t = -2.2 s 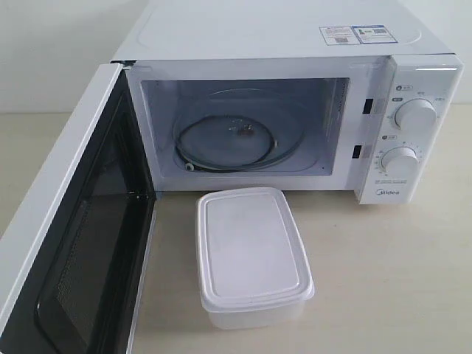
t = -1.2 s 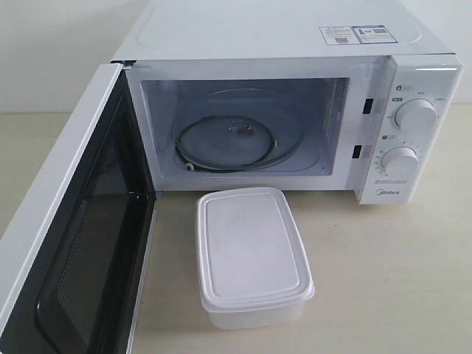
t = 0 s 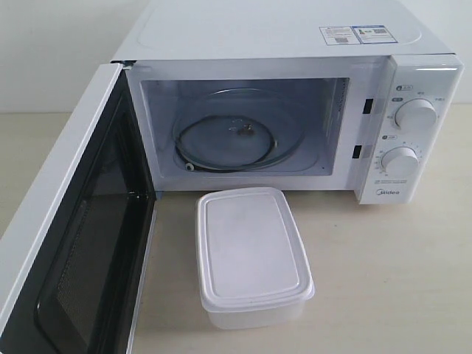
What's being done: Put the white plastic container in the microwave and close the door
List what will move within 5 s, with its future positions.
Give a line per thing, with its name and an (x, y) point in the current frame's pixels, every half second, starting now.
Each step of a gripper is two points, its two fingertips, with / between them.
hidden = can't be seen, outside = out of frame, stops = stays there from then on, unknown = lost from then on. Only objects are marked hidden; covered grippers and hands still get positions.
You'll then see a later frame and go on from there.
white plastic container: (253, 257) (253, 257) (253, 257) (253, 257) (253, 257) (252, 257) (249, 257) (246, 257) (235, 259) stops
robot's right gripper: outside outside outside (405, 177)/(405, 177) (324, 233)/(324, 233) (312, 246)/(326, 248) (296, 252)/(314, 258) (287, 226)/(304, 234) (277, 248)/(296, 253) (269, 246)/(287, 254) (269, 249)/(288, 257)

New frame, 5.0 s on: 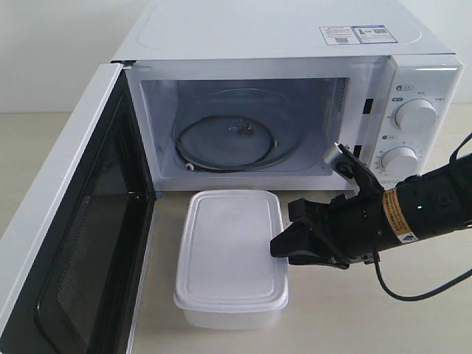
white plastic container: (232, 260) (229, 259) (225, 259) (247, 203) (283, 162) (276, 155) (250, 140) (248, 130) (241, 130) (236, 130) (235, 128)
robot's right gripper: (269, 249)/(288, 257) (267, 254)/(283, 263) (268, 255)/(273, 258) (284, 219)/(288, 223) (325, 183)/(326, 189) (321, 181)/(324, 187) (275, 154)/(277, 160) (262, 130)/(263, 137) (248, 123)/(255, 147) (231, 152)/(232, 152) (238, 162)/(238, 162)

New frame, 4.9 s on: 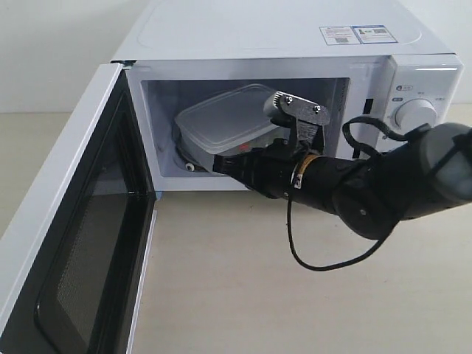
robot's right gripper: (236, 163)/(236, 164) (224, 148)/(224, 148) (223, 203)/(223, 203) (232, 136)/(232, 136) (302, 126)/(303, 126) outside outside outside outside outside outside

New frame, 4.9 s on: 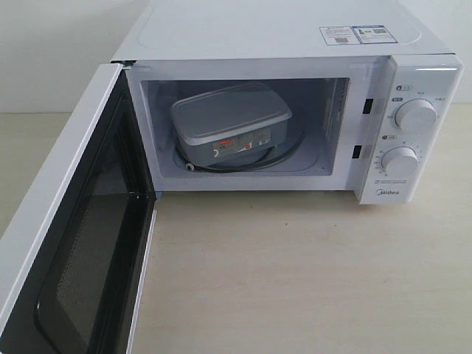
white microwave door: (83, 236) (83, 236) (83, 236) (83, 236) (152, 230) (231, 183) (254, 147) (253, 142) (253, 142) (252, 140) (250, 136)
robot's left gripper: outside outside outside outside (87, 173)/(88, 172) (85, 149)/(87, 149) (78, 135)/(79, 135) (39, 136)/(41, 136) stops
robot's right gripper: outside outside outside outside outside outside outside outside (392, 102)/(392, 102) (337, 100)/(337, 100) (307, 89)/(307, 89)

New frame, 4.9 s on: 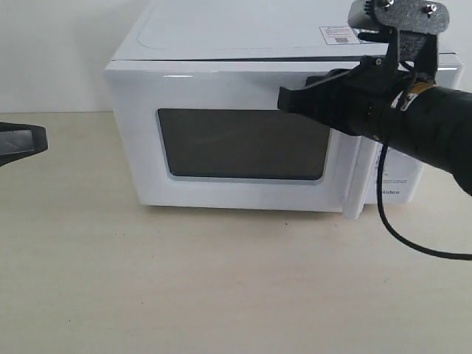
robot's left gripper: (40, 137)/(42, 137) (40, 137)/(42, 137) (37, 135)/(39, 135) (37, 135)/(39, 135) (36, 135)/(38, 135) (35, 134)/(37, 134) (35, 134)/(37, 134) (33, 133)/(36, 133) (33, 133)/(35, 133) (33, 133)/(35, 133) (28, 129)/(30, 129)
robot's right gripper: (308, 85)/(309, 85) (328, 90)/(328, 90) (313, 89)/(313, 89) (400, 75)/(401, 75) outside outside outside outside outside outside outside

